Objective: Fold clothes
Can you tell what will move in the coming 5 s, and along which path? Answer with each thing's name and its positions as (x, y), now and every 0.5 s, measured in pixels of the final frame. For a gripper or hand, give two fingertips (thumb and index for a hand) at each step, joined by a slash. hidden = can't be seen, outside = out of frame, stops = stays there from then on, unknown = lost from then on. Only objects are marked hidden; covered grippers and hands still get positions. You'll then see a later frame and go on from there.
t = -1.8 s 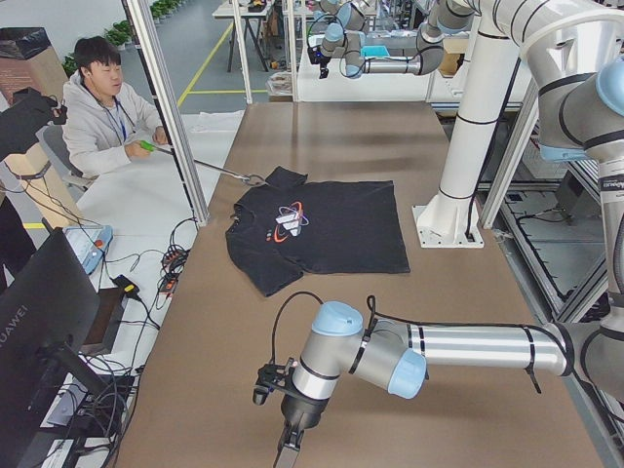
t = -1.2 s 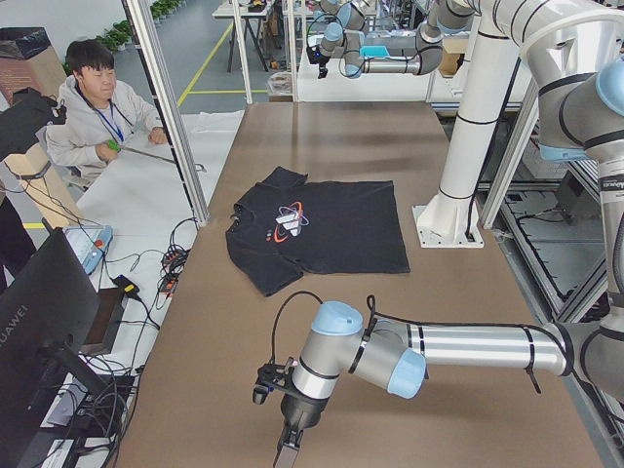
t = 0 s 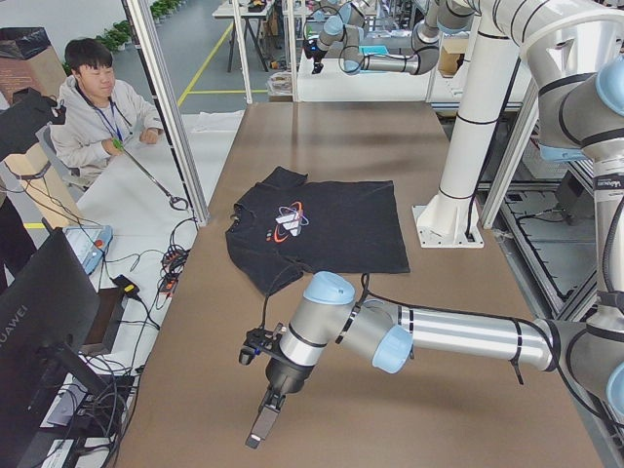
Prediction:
green-handled reacher tool: (149, 175) (157, 173) (162, 173) stops
left gripper: (251, 448)/(253, 439) (237, 416)/(239, 408) (228, 381)/(231, 373) (229, 336)/(232, 330) (237, 319)/(240, 314) (245, 306)/(250, 301) (254, 293)/(258, 289) (255, 292)/(258, 289) (257, 290)/(259, 288) (258, 279)/(260, 277) (259, 269)/(261, 267)
right gripper: (313, 74)/(318, 73) (311, 76)/(316, 75) (308, 87)/(312, 86) (300, 115)/(304, 114) (297, 127)/(301, 125) (295, 137)/(299, 136) (293, 147)/(296, 145) stops
hand on the left: (117, 143)/(122, 149) (126, 139)/(131, 146) (129, 130)/(134, 134) (122, 111)/(126, 107) stops

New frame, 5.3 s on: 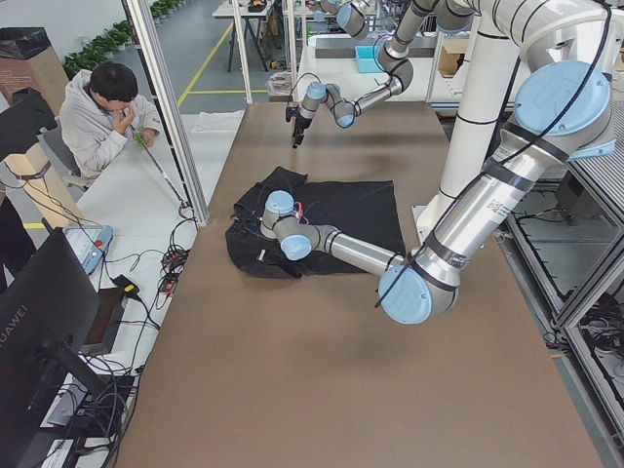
left gripper: (259, 261)/(261, 259) (267, 247)/(269, 245) (274, 233)/(276, 231) (280, 221)/(282, 218) (279, 217)/(282, 214) (279, 214)/(282, 210) (279, 211)/(282, 207) (277, 210)/(280, 206) (274, 210)/(277, 206) (268, 221)/(271, 216) (267, 229)/(270, 224)
right gripper: (293, 148)/(296, 146) (293, 149)/(297, 147) (293, 149)/(297, 147) (293, 150)/(296, 148) (287, 157)/(291, 155) (281, 164)/(285, 162) (276, 171)/(279, 169) (274, 170)/(277, 169) (273, 171)/(275, 170) (274, 182)/(276, 181) (279, 188)/(281, 186)
hand on the left: (125, 112)/(129, 107) (125, 112)/(129, 107) (126, 111)/(130, 107) (127, 111)/(131, 106) (127, 111)/(131, 106) (127, 111)/(131, 106) (126, 111)/(130, 106) (119, 101)/(123, 96) (111, 93)/(115, 88) (97, 98)/(100, 93) (87, 101)/(89, 97)

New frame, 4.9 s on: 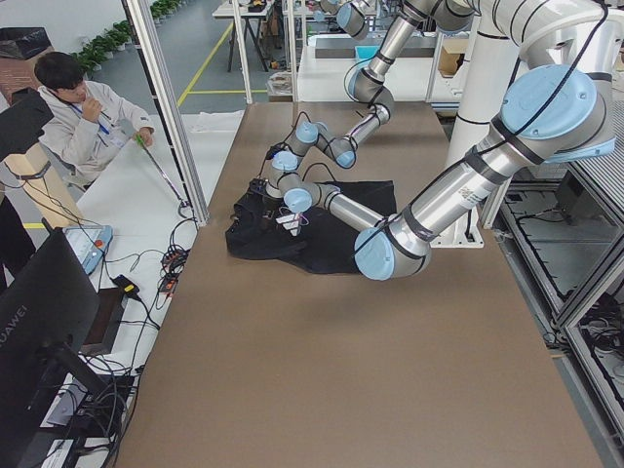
left gripper: (263, 228)/(266, 223) (279, 232)/(282, 227) (297, 235)/(300, 231) (329, 240)/(332, 235) (366, 256)/(368, 250) (406, 276)/(407, 270) (406, 274)/(407, 269) stops
right gripper: (274, 189)/(276, 188) (295, 183)/(297, 182) (316, 178)/(319, 176) (340, 180)/(342, 178) (359, 181)/(361, 178) (376, 179)/(378, 176) (376, 180)/(378, 177) (376, 181)/(378, 178) (375, 181)/(378, 178) (379, 182)/(382, 179) (383, 182)/(386, 179)

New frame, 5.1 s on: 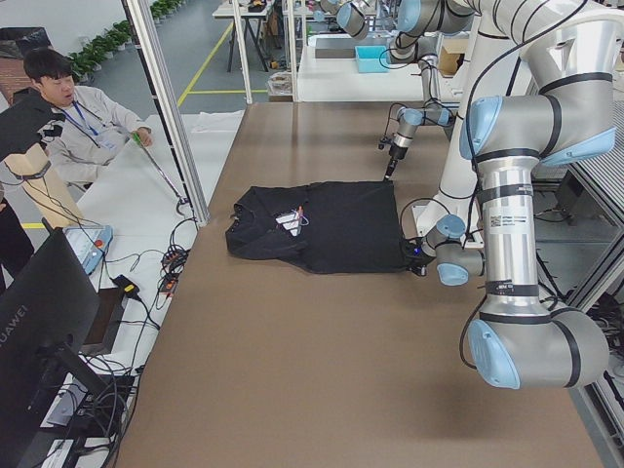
black printed T-shirt: (320, 226) (320, 226) (320, 226) (320, 226) (320, 226) (317, 225) (313, 223) (308, 221) (321, 224) (345, 229) (345, 232)
left gripper: (408, 271)/(409, 269) (408, 271)/(409, 269) (408, 271)/(409, 269) (408, 271)/(409, 269) (405, 269)/(406, 267) (398, 258)/(399, 257) (389, 240)/(390, 239) (380, 222)/(382, 221) (389, 213)/(391, 212) (408, 209)/(410, 208) (382, 216)/(384, 215)
right gripper: (384, 182)/(387, 179) (386, 182)/(388, 180) (388, 182)/(390, 180) (388, 183)/(390, 182) (388, 182)/(390, 181) (385, 176)/(387, 175) (381, 165)/(383, 164) (377, 153)/(379, 153) (388, 148)/(390, 148) (409, 147)/(411, 147) (389, 151)/(391, 151)
hand on the right: (135, 134)/(141, 144) (118, 118)/(120, 127) (101, 103)/(98, 110) (84, 89)/(75, 94) (73, 83)/(61, 88) (71, 85)/(60, 90) (71, 86)/(60, 92) stops

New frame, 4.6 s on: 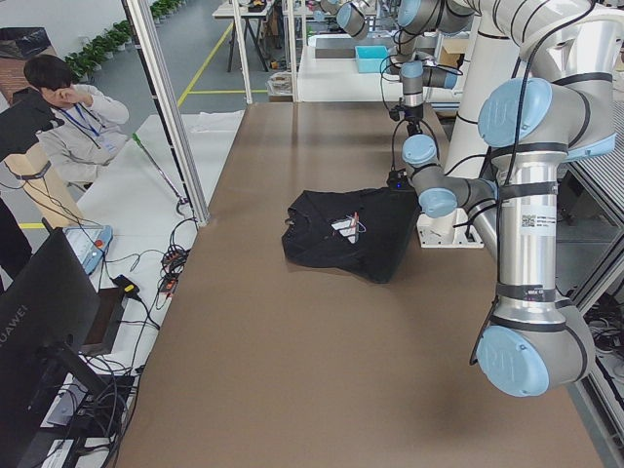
black printed T-shirt: (351, 230) (343, 233) (337, 235) (332, 235) (327, 235) (324, 235) (324, 235) (324, 235) (322, 235) (319, 236) (311, 237)
left gripper: (413, 208)/(415, 207) (371, 219)/(373, 218) (335, 230)/(337, 229) (314, 241)/(317, 240) (294, 253)/(297, 250) (289, 265)/(293, 261) (330, 277)/(334, 273) (338, 284)/(341, 281) (339, 288)/(341, 286) (329, 289)/(331, 287) (292, 283)/(294, 281)
right gripper: (414, 146)/(416, 146) (379, 152)/(381, 152) (352, 158)/(354, 158) (339, 163)/(341, 162) (326, 169)/(329, 167) (317, 173)/(320, 171) stops

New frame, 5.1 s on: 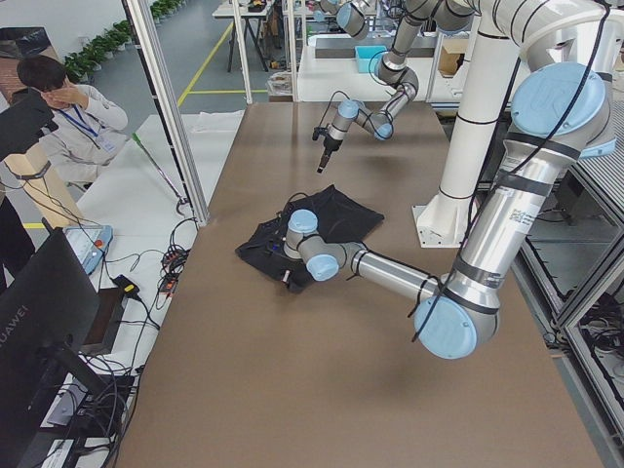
black printed T-shirt: (309, 237) (294, 233) (288, 232) (289, 234) (289, 234) (289, 234) (300, 230) (311, 226) stops
left gripper: (284, 282)/(286, 280) (245, 254)/(247, 252) (224, 247)/(226, 244) (218, 254)/(219, 248) (219, 256)/(220, 250) (221, 258)/(222, 253) (223, 259)/(224, 253) (224, 260)/(225, 254) (225, 262)/(226, 256) stops
right gripper: (318, 173)/(321, 171) (316, 175)/(319, 173) (317, 182)/(320, 180) (319, 194)/(323, 192) (324, 197)/(328, 196) (330, 199)/(334, 199) (345, 198)/(348, 197) (360, 196)/(363, 195) (364, 199)/(368, 198) (368, 203)/(372, 202) (373, 207)/(377, 206)
hand on the right: (63, 87)/(50, 94) (64, 84)/(48, 92) (65, 81)/(49, 90) (66, 77)/(52, 87) (68, 78)/(51, 87) (69, 79)/(49, 87) (67, 79)/(51, 86) (65, 78)/(52, 86) (66, 80)/(56, 85) (69, 84)/(60, 84) (72, 88)/(65, 83)

